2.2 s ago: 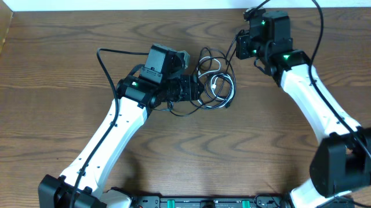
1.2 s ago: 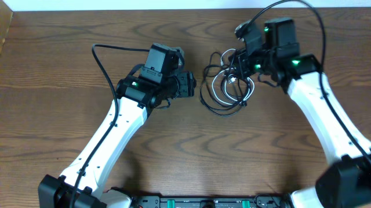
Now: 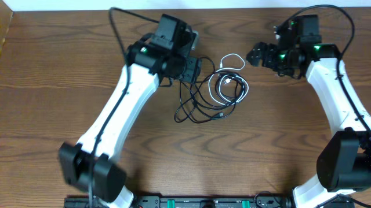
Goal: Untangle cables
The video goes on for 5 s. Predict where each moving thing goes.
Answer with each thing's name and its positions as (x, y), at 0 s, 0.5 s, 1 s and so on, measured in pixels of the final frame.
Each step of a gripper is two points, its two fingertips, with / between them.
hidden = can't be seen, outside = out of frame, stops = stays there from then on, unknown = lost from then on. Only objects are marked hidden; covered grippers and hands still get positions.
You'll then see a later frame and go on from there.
black cable with large plugs: (201, 100) (201, 100) (202, 90) (204, 80) (200, 76) (180, 93) (159, 110) (145, 121) stops
robot's left gripper: (184, 68)/(200, 73) (203, 74)/(213, 85) (207, 84)/(208, 85) (213, 33)/(214, 34) (189, 20)/(191, 21) (96, 56)/(98, 56) (69, 85)/(77, 79) (106, 68)/(125, 57) (200, 79)/(213, 78) (200, 88)/(204, 89) (165, 86)/(170, 86)
robot's right gripper: (249, 57)/(272, 65) (254, 60)/(278, 69) (254, 62)/(278, 70) (241, 67)/(263, 72) (226, 63)/(250, 65) (227, 64)/(253, 66) (226, 76)/(249, 78) (235, 75)/(258, 79) (265, 70)/(288, 79) (263, 71)/(286, 80) (227, 81)/(247, 83)

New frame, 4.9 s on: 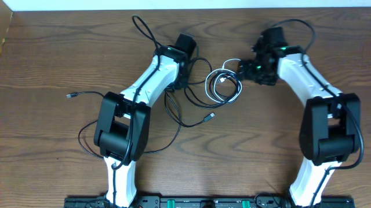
white cable: (224, 83) (223, 82) (246, 60) (272, 53) (279, 64) (270, 70) (259, 77) (238, 89) (227, 95) stops
black cable with large plugs: (145, 121) (146, 122) (140, 124) (128, 121) (114, 119) (103, 121) (93, 123) (93, 123) (93, 124) (91, 128) (90, 131)
black cable with small plugs: (210, 87) (209, 86) (214, 74) (217, 63) (211, 62) (194, 70) (178, 78) (167, 84) (161, 88) (166, 88) (170, 89)
robot's left gripper: (167, 85)/(171, 85) (167, 93)/(174, 93) (157, 101)/(158, 101) (152, 91)/(154, 91) (102, 74)/(103, 74) (81, 81)/(81, 80) (92, 80)/(93, 79) (93, 81)/(94, 80) (93, 81)/(94, 80) (99, 87)/(120, 74) (120, 84)/(142, 75)
robot's right gripper: (234, 77)/(255, 80) (233, 85)/(233, 85) (252, 42)/(252, 42) (301, 31)/(301, 31) (316, 39)/(316, 39) (300, 41)/(300, 41) (260, 42)/(260, 42) (187, 76)/(189, 74) (205, 81)/(224, 76) (213, 86)/(235, 81) (215, 83)/(230, 80)

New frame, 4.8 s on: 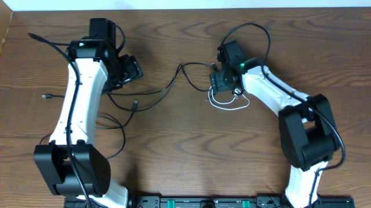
white cable: (227, 95) (225, 92) (224, 91) (224, 93) (225, 93) (228, 85) (234, 66) (258, 52) (307, 48) (344, 64) (356, 105)
robot's right gripper: (214, 84)/(234, 80) (224, 80)/(225, 80) (228, 73)/(231, 73) (207, 84)/(218, 81) (209, 89)/(214, 88) (210, 72)/(210, 72) (241, 10)/(241, 10) outside outside outside outside

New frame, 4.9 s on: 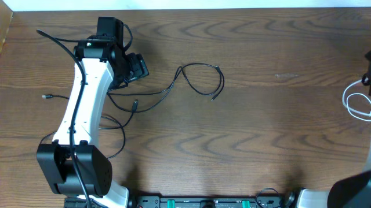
white cable: (359, 103) (346, 113) (344, 120) stops
robot's left gripper: (121, 81)/(144, 72) (121, 81)/(144, 72) (123, 80)/(142, 73) (129, 79)/(132, 78) (127, 89)/(136, 87) (138, 85)/(150, 81) (139, 83)/(157, 78) (144, 96)/(158, 86) (148, 102)/(159, 88) (153, 97)/(160, 87) (159, 93)/(160, 92)
robot's right gripper: outside (358, 86)/(360, 88) (319, 78)/(334, 92) (239, 63)/(255, 69) (173, 79)/(189, 77) (203, 71)/(221, 72) (195, 80)/(214, 81) (190, 83)/(209, 83) stops

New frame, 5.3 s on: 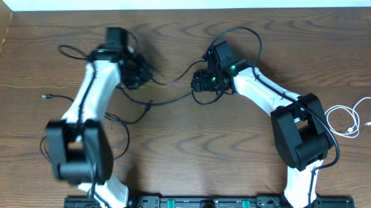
black cable with large plugs: (94, 129) (97, 124) (100, 119) (101, 117) (98, 120) (97, 119) (100, 123) (100, 123) (100, 122) stops
black cable with small plugs: (176, 85) (161, 84) (146, 84) (142, 85) stops
robot's left gripper: (151, 76)/(152, 75) (100, 33)/(101, 32) (105, 43)/(106, 43) (92, 36)/(93, 36) (59, 34)/(61, 34) (63, 49)/(65, 48) (92, 84)/(93, 83) (97, 67)/(98, 66) (116, 31)/(117, 30) (134, 37)/(134, 36) (150, 53)/(151, 53)
robot's right gripper: (192, 85)/(209, 85) (189, 64)/(210, 58) (174, 78)/(190, 58) (174, 76)/(192, 56) (169, 98)/(185, 80) (158, 99)/(177, 87) (149, 78)/(170, 66) (140, 79)/(160, 63) (140, 81)/(159, 65) (147, 81)/(165, 67) (170, 71)/(189, 63)

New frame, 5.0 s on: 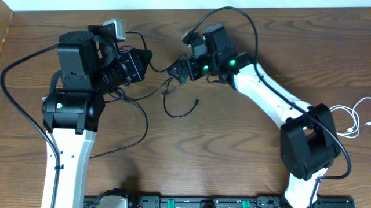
black cable with large plugs: (101, 120) (101, 120) (101, 120) (101, 120) (101, 120) (101, 120) (99, 121) (95, 124) (95, 124) (96, 125) (99, 127)
black cable with small plugs: (142, 87) (142, 87) (144, 87) (147, 88) (148, 88) (148, 88) (148, 90) (148, 93) (148, 93) (151, 93) (163, 106)
robot's left gripper: (150, 53)/(151, 53) (155, 60)/(156, 60) (157, 73)/(158, 73) (128, 69)/(129, 68) (123, 70)/(123, 70) (133, 69)/(133, 68) (133, 69)/(134, 68) (133, 68)/(134, 68) (133, 68)/(133, 67) (132, 68)/(133, 67) (123, 75)/(131, 59)
robot's right gripper: (170, 71)/(189, 63) (186, 60)/(209, 59) (162, 82)/(181, 75) (130, 110)/(146, 96) (129, 106)/(144, 93) (131, 105)/(145, 94) (134, 103)/(146, 94) (126, 113)/(138, 102) (122, 112)/(132, 101) (131, 101)/(131, 101) (161, 94)/(161, 94)

